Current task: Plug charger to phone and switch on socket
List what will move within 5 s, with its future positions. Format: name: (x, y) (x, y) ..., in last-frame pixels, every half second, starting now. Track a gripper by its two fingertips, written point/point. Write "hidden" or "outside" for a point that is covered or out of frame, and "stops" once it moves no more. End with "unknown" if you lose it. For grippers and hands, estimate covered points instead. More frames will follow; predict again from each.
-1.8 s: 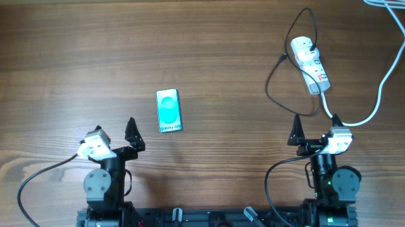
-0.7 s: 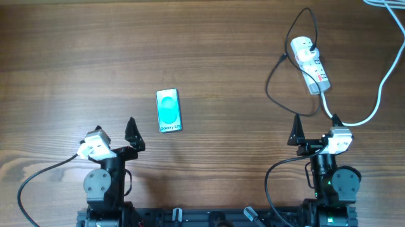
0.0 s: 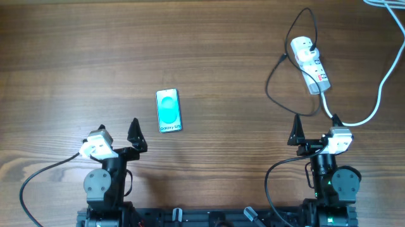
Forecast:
robot's left gripper: (104, 126)/(134, 120) (104, 126)/(135, 120) (93, 113)/(128, 108) (112, 80)/(149, 75) (147, 88)/(181, 89) (150, 104)/(180, 99) (153, 109)/(181, 105) (153, 113)/(181, 107) (158, 112)/(180, 109) (159, 112)/(180, 110) (157, 116)/(181, 111)

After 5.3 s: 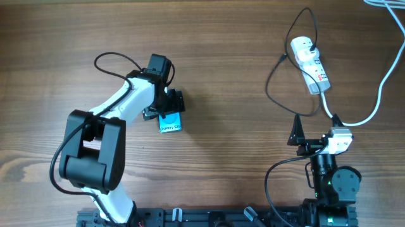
robot's left gripper: (157, 115)/(181, 110) (156, 112)/(181, 108) (157, 111)/(185, 109) (157, 113)/(184, 109) (160, 114)/(181, 111) (162, 114)/(179, 111) (163, 116)/(180, 113) (163, 117)/(181, 114) (163, 111)/(181, 108) (163, 109)/(182, 106) (165, 115)/(186, 112)

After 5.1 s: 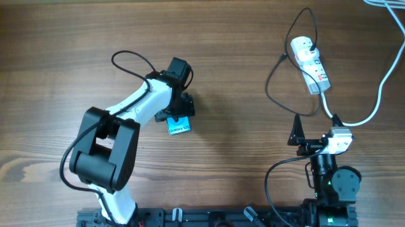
blue Galaxy S25 phone: (176, 113) (176, 112) (177, 106) (182, 90) (193, 80) (204, 71) (201, 71) (197, 71) (213, 73) (228, 75) (232, 78)
robot's left gripper: (166, 117)/(188, 113) (169, 119)/(184, 115) (168, 115)/(184, 112) (177, 92)/(194, 88) (202, 90)/(216, 79) (200, 82)/(210, 66) (197, 82)/(208, 67) (193, 82)/(205, 67) (212, 87)/(226, 74) (221, 85)/(235, 72) (226, 88)/(240, 75)
robot's right gripper: (297, 115)/(333, 115) (297, 115)/(333, 115) (297, 115)/(333, 115) (297, 115)/(333, 115) (297, 114)/(323, 117) (277, 119)/(284, 127) (263, 123)/(279, 119) (252, 126)/(264, 115) (225, 101)/(240, 92) (226, 84)/(239, 80) (227, 82)/(236, 80)

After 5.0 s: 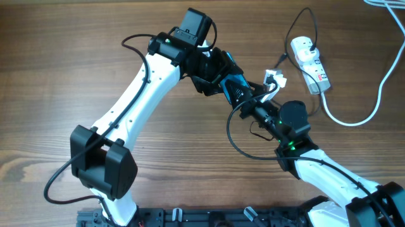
blue Galaxy S25 phone: (232, 78) (233, 77) (233, 77) (232, 81) (225, 92) (217, 100) (217, 100) (217, 102) (216, 102) (215, 102) (212, 103)
robot's left gripper: (226, 88)/(240, 75) (230, 89)/(244, 77) (229, 89)/(244, 76) (218, 88)/(240, 68) (176, 93)/(198, 74) (143, 98)/(166, 78) (109, 134)/(135, 110) (176, 116)/(188, 90) (204, 112)/(214, 91) (204, 106)/(209, 94) (206, 103)/(207, 99)
robot's right gripper: (227, 82)/(236, 80) (230, 81)/(235, 81) (233, 81)/(234, 81) (232, 86)/(232, 86) (225, 97)/(225, 97) (222, 100)/(222, 101) (221, 101)/(221, 102) (221, 101)/(221, 102) (220, 101)/(219, 102) (215, 102)/(215, 103) (212, 105)/(212, 106)

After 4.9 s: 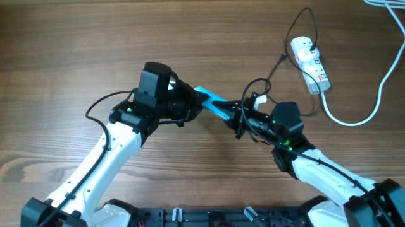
blue Galaxy S25 phone: (213, 103) (206, 101) (193, 97) (197, 99) (201, 101) (204, 103) stops
black charger cable plug: (283, 57) (283, 57) (283, 57) (283, 57) (283, 57) (282, 57) (275, 57) (268, 56) (265, 55) hidden (249, 101)
robot's left gripper: (206, 103)/(208, 97) (206, 100)/(206, 99) (188, 93)/(188, 92) (204, 94)/(204, 93) stops
robot's right gripper: (213, 104)/(213, 105) (212, 103)/(212, 105) (211, 104)/(210, 115) (221, 98)/(236, 103) (250, 103)/(273, 111) (269, 87)/(297, 100) (268, 60)/(293, 70) (267, 56)/(281, 60) (263, 76)/(263, 76) (260, 108)/(261, 108) (253, 104)/(268, 107)

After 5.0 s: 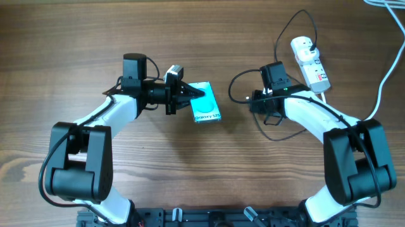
blue Galaxy S25 phone: (204, 102) (200, 101) (197, 99) (195, 98) (195, 98) (195, 98) (195, 97) (194, 87) (193, 78) stops
black charger cable plug: (249, 101) hidden hidden hidden hidden hidden hidden hidden (211, 112) (209, 113) (207, 113)
robot's left gripper: (203, 96)/(203, 96) (203, 96)/(203, 96) (195, 93)/(195, 93) (195, 93)/(195, 92) (195, 93)/(195, 93) (195, 93)/(195, 92) (195, 90)/(195, 89) (194, 79)/(194, 79) (194, 69)/(194, 69) (193, 68)/(193, 68) (197, 70)/(197, 70)
robot's right gripper: (253, 104)/(268, 107) (240, 106)/(266, 105) (242, 106)/(260, 103) (248, 108)/(251, 107) (256, 109)/(257, 109) (264, 114)/(264, 114) (249, 116)/(250, 116) (225, 127)/(225, 127) (213, 121)/(213, 121) (207, 125)/(207, 124) (205, 121)/(205, 121)

